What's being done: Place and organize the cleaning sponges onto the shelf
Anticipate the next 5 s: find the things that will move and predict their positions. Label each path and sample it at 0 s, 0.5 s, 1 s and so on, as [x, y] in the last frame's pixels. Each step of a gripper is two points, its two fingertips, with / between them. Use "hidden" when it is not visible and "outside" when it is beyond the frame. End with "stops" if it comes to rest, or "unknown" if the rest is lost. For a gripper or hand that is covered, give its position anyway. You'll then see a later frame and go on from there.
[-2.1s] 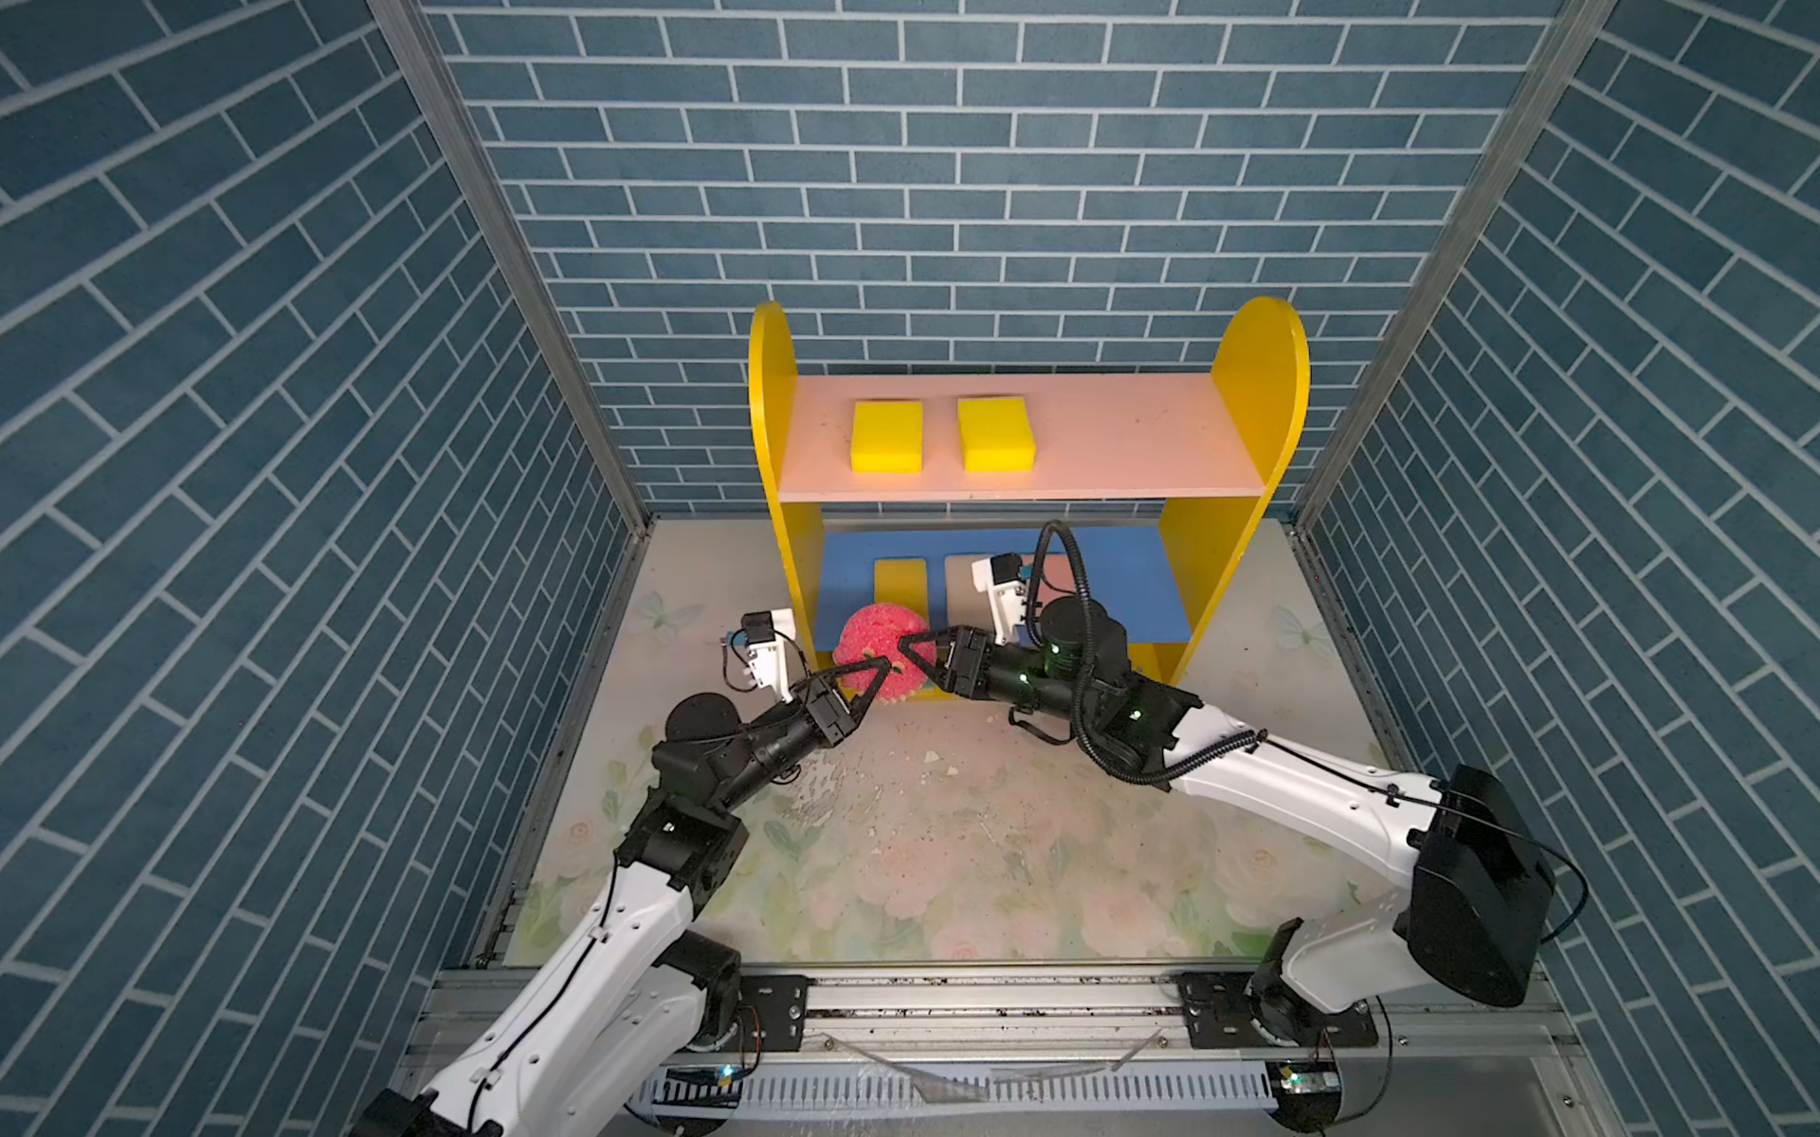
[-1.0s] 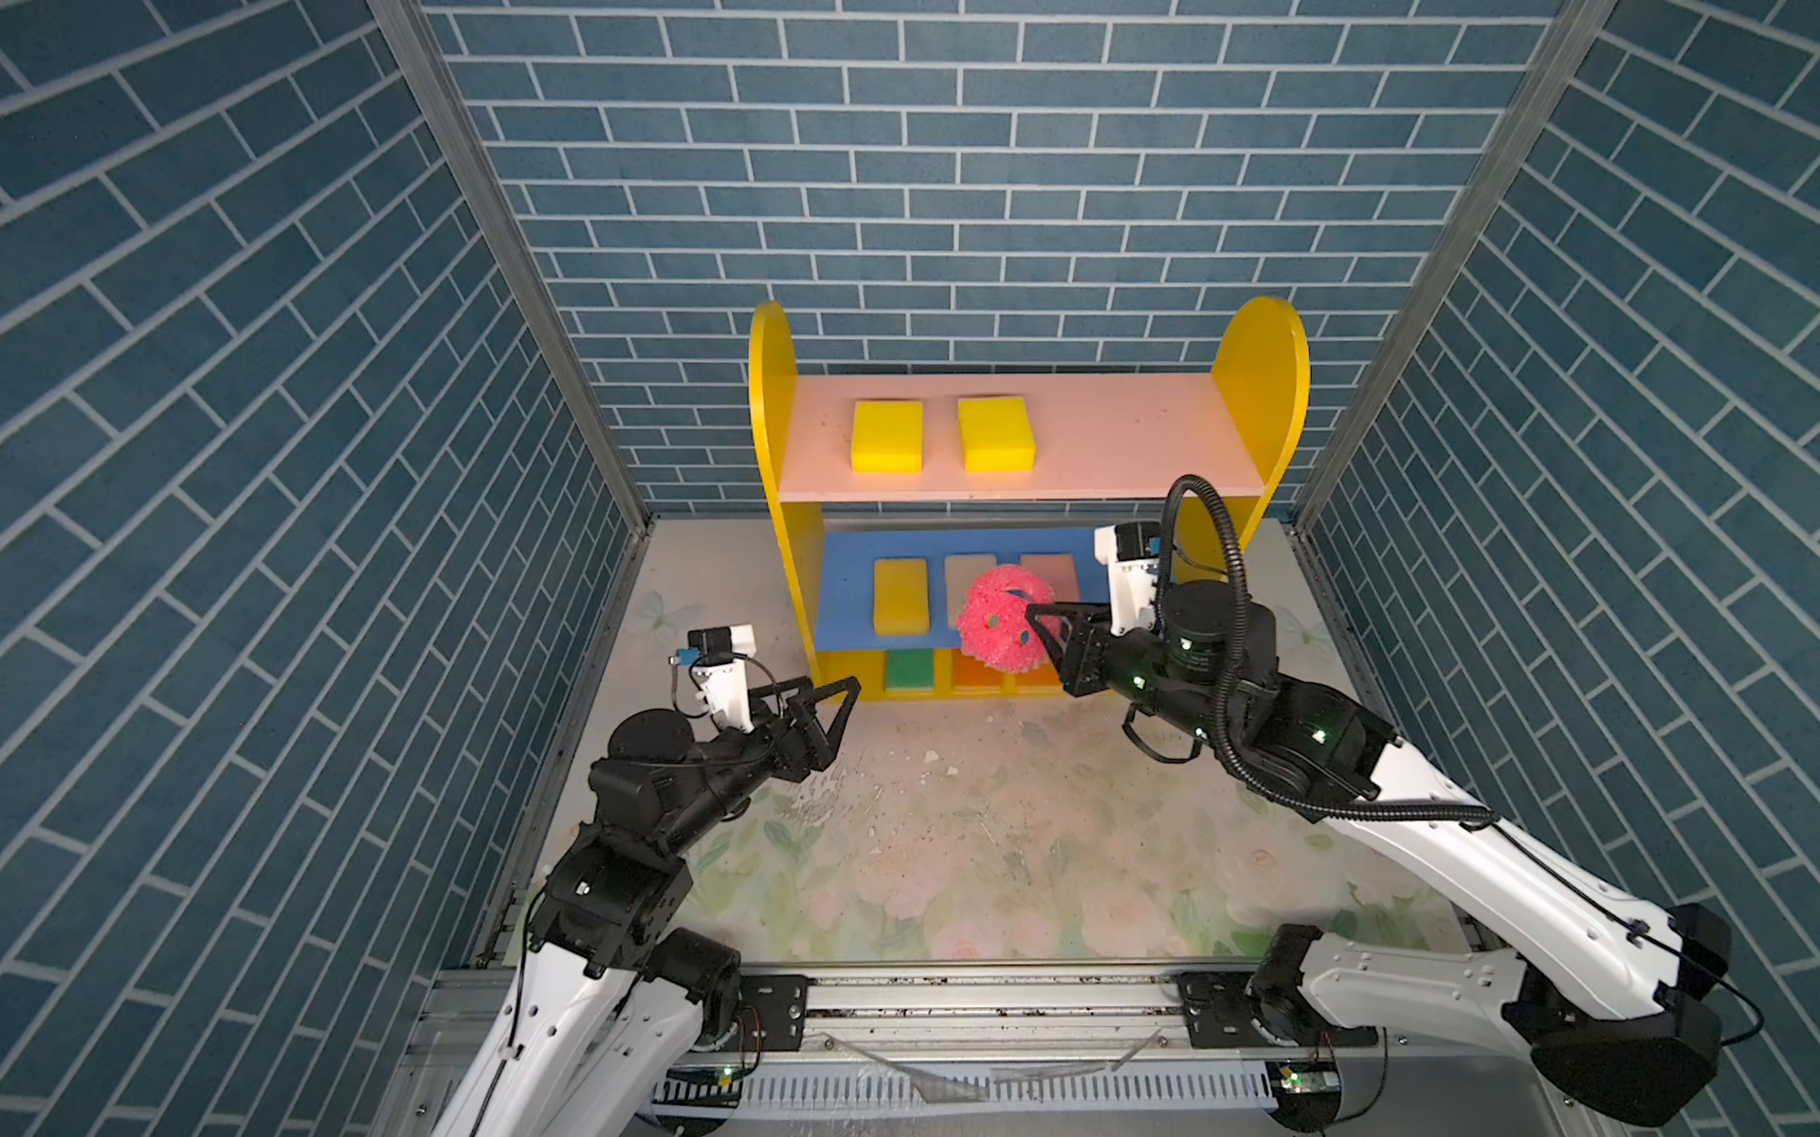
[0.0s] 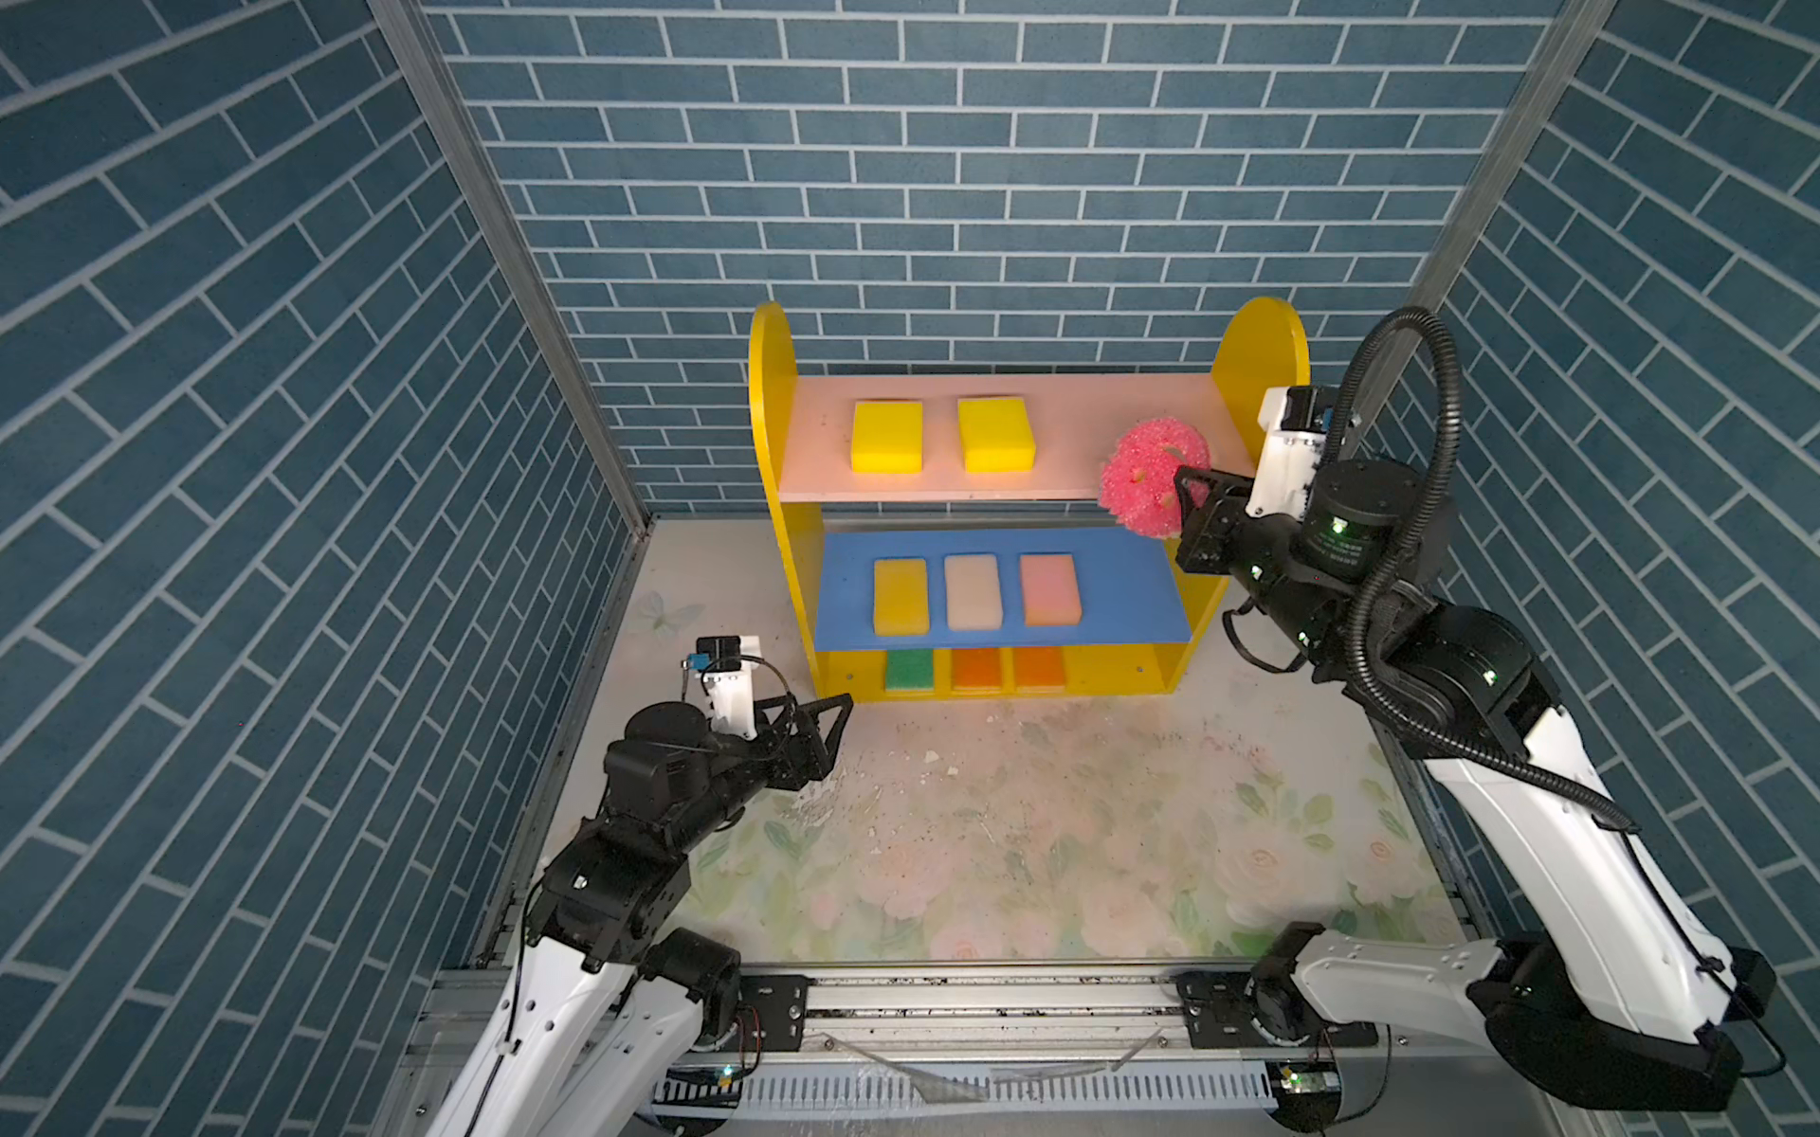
round pink and yellow sponge: [1155, 478] [1142, 430] [1144, 423] [1124, 421] [1115, 421] [1110, 425] stops
robot's right gripper: [1182, 473]/[1197, 474] [1161, 425]/[1175, 429] [1163, 419]/[1174, 425] [1145, 415]/[1155, 421] [1136, 414]/[1146, 421] [1136, 421]/[1148, 430] [1135, 424]/[1154, 440] [1147, 424]/[1177, 449] [1143, 420]/[1178, 447] [1135, 414]/[1170, 441] [1117, 424]/[1154, 450]

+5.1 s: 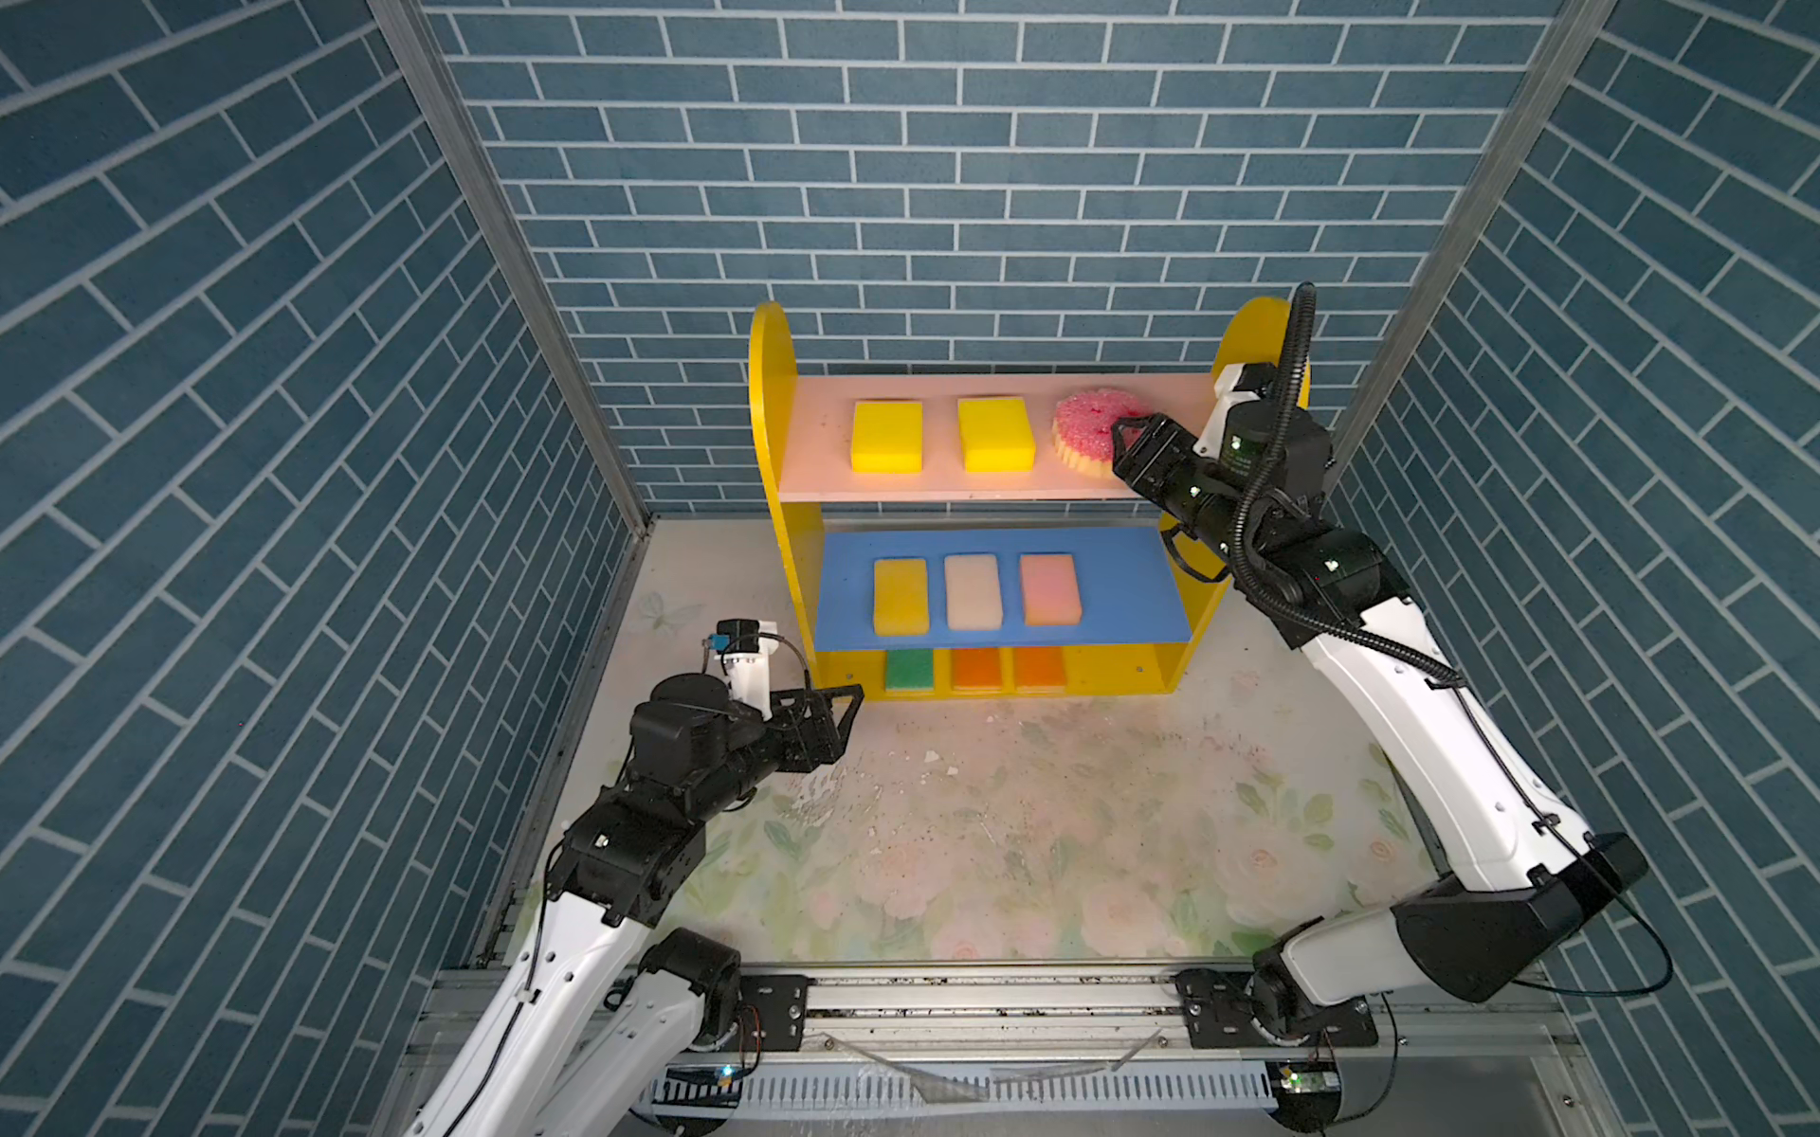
robot's left gripper: [807, 693]/[860, 691] [804, 695]/[857, 693] [791, 698]/[846, 698] [789, 699]/[845, 700] [788, 702]/[844, 702] [785, 701]/[842, 702] [782, 700]/[840, 701] [677, 689]/[766, 677] [693, 689]/[773, 688] stops
robot's right gripper: [1117, 424]/[1154, 450] [1127, 430]/[1153, 447] [1139, 427]/[1164, 442] [1143, 425]/[1172, 441] [1141, 425]/[1178, 445] [1137, 426]/[1181, 451] [1163, 407]/[1210, 435] [1121, 568]/[1203, 573] [1215, 666]/[1298, 679] [1238, 663]/[1319, 685] [1243, 670]/[1319, 695]

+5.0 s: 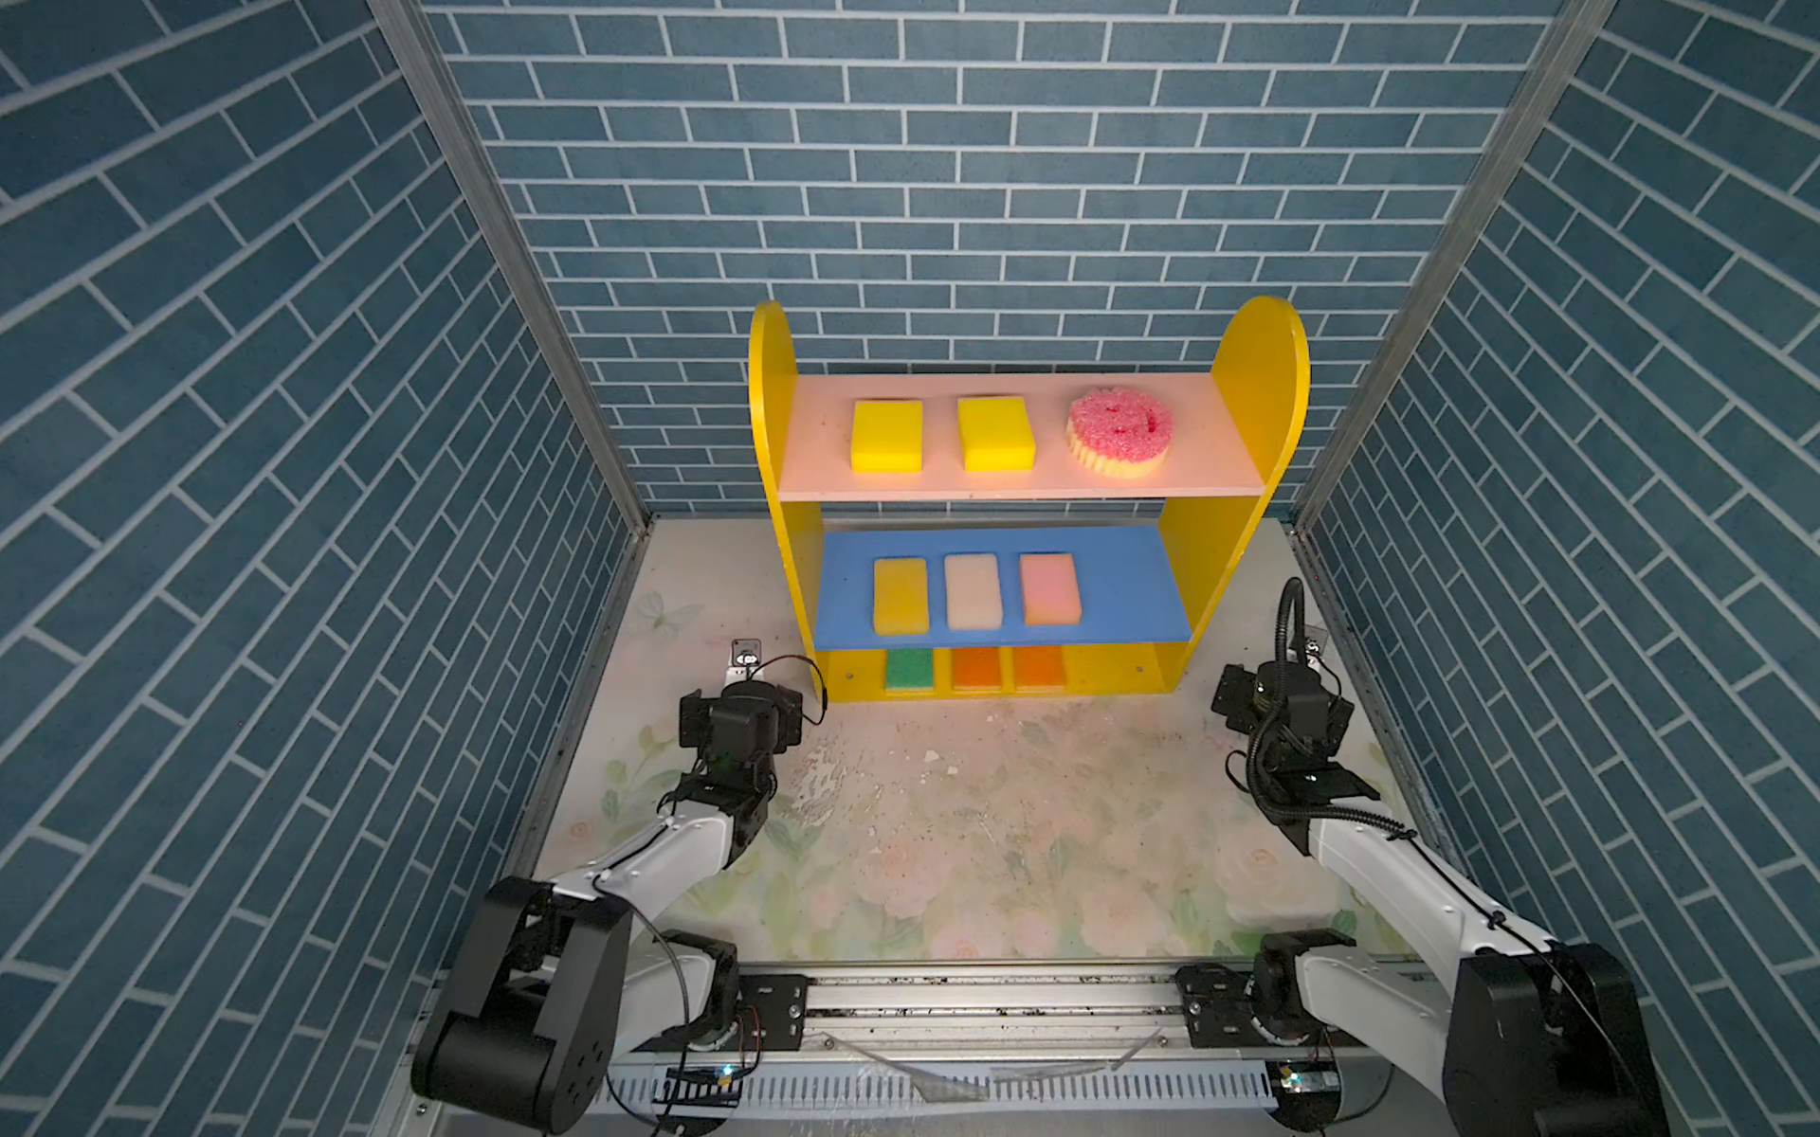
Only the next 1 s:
robot's left gripper: [701, 693]/[775, 690] [721, 666]/[793, 671] [745, 665]/[814, 681]

